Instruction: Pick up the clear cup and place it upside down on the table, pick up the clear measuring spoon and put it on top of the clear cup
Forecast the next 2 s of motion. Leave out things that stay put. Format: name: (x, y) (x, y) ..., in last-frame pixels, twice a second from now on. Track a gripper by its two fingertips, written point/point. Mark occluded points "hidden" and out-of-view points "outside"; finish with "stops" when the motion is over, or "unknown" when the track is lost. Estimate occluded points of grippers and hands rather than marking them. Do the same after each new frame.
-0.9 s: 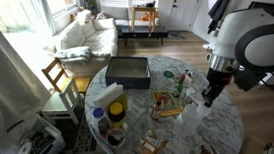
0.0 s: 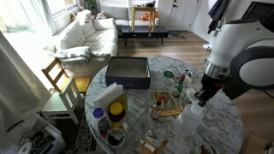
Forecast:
gripper: (201, 105)/(201, 105) (204, 101)/(198, 104) (208, 83)/(196, 88) (217, 70)/(207, 71) (221, 60)/(212, 59)

